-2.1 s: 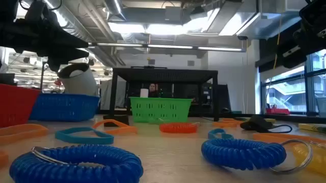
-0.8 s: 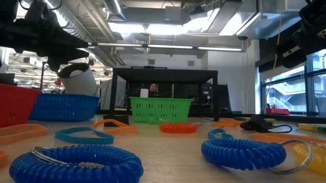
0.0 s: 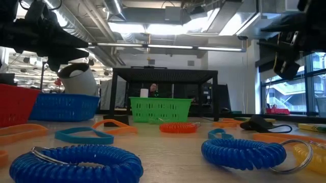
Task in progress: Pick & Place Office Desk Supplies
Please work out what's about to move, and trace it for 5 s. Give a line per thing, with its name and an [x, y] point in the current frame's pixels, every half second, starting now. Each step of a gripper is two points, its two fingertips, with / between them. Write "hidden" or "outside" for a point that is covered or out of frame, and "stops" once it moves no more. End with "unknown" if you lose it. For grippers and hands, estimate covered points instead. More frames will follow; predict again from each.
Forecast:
robot's left gripper: [89, 55]/[88, 47] [89, 55]/[89, 47] [92, 18]/[89, 5] outside [138, 34]/[140, 25] [130, 91]/[134, 89] [130, 115]/[140, 116] [120, 107]/[130, 109] [121, 112]/[130, 115] [112, 129]/[120, 134] [118, 121]/[119, 121]
robot's right gripper: [259, 32]/[256, 44] [258, 33]/[255, 45] [257, 35]/[254, 46] [255, 37]/[253, 48] [255, 38]/[253, 49] [259, 39]/[256, 50] [272, 35]/[266, 47] [273, 36]/[266, 48] [272, 36]/[266, 48] [269, 38]/[263, 50] [268, 39]/[262, 51]

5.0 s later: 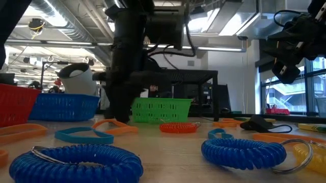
black binder clip: [116, 118] [107, 58] [70, 74] hidden hidden hidden hidden hidden hidden hidden hidden
blue coil keychain: [76, 165] [76, 165] [76, 165] [76, 165] [76, 165] [76, 165] [76, 165] [76, 165] [77, 165] [83, 162] [148, 102]
robot's left gripper: [118, 121]/[119, 121] [106, 61]/[106, 61] [73, 83]/[73, 83] [69, 103]/[69, 103] [65, 102]/[72, 104] [106, 76]/[114, 75] [164, 36]/[169, 14] [117, 109]/[95, 92] [119, 126]/[81, 122] [99, 167]/[80, 174] [156, 95]/[155, 95]
robot's right gripper: [268, 39]/[262, 51] [260, 43]/[256, 53] [258, 43]/[255, 54] [257, 44]/[254, 54] [257, 44]/[254, 54] [257, 44]/[255, 54] [261, 43]/[257, 53] [264, 43]/[259, 54] [262, 55]/[258, 65] [261, 66]/[259, 76] [261, 70]/[259, 80]

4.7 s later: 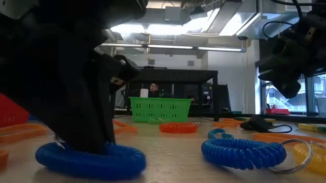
blue coil keychain: [91, 160] [185, 64] [181, 48] [170, 65] [159, 91] hidden hidden hidden hidden hidden hidden
robot's left gripper: [92, 170]/[89, 171] [185, 46]/[185, 45] [186, 29]/[186, 29] [171, 70]/[172, 70] [154, 93]/[155, 94] [152, 103]/[153, 103] [146, 102]/[153, 104] [158, 58]/[167, 54] [166, 52]/[178, 43] [184, 109]/[194, 109] [180, 134]/[187, 138]

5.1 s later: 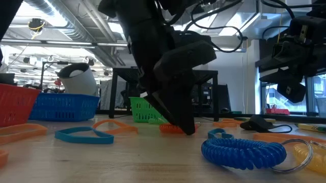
orange coil keychain: [178, 128] [179, 128] [178, 81] [176, 71] [166, 90] hidden hidden hidden hidden hidden hidden
robot's left gripper: [176, 140]/[183, 143] [177, 140]/[177, 141] [184, 68]/[185, 68] [180, 69]/[181, 69] [167, 87]/[168, 87] [162, 99]/[165, 99] [162, 88]/[175, 86] [162, 88]/[171, 89] [163, 110]/[172, 113] [158, 125]/[167, 127] [155, 128]/[161, 129]

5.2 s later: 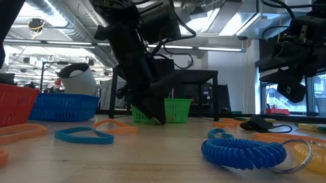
green coil keychain: [155, 121] [187, 93] [216, 41] hidden [173, 20] hidden hidden hidden hidden hidden hidden
robot's left gripper: [154, 130]/[157, 131] [191, 95]/[191, 95] outside outside [175, 58]/[176, 57] [154, 98]/[155, 97] [150, 100]/[156, 98] [165, 84]/[172, 78] [140, 76]/[149, 65] [117, 106]/[120, 108] [104, 141]/[107, 146]
robot's right gripper: [261, 70]/[260, 80] [261, 70]/[260, 80] [261, 70]/[260, 80] [260, 70]/[259, 80] [253, 65]/[253, 76] [253, 66]/[253, 76] [255, 62]/[254, 68] [256, 68]/[254, 79] [267, 72]/[262, 84] [273, 70]/[266, 82] [273, 70]/[266, 82]

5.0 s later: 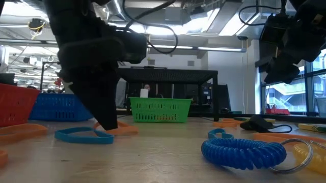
orange rubber band: [115, 127] [132, 76] [150, 25] hidden [89, 63] hidden hidden hidden hidden hidden hidden
robot's left gripper: [104, 141]/[107, 146] [119, 121]/[119, 121] [160, 20]/[160, 20] outside [131, 29]/[131, 29] [72, 82]/[73, 82] [68, 87]/[73, 88] [102, 53]/[103, 46] [54, 33]/[23, 2] [83, 108]/[57, 110] [66, 155]/[51, 160]
robot's right gripper: [273, 70]/[266, 82] [267, 71]/[263, 83] [255, 70]/[254, 81] [246, 66]/[248, 76] [242, 64]/[246, 76] [236, 62]/[242, 72] [237, 62]/[242, 72] [237, 62]/[242, 72] [241, 62]/[244, 74] [243, 62]/[246, 74] [245, 62]/[247, 74]

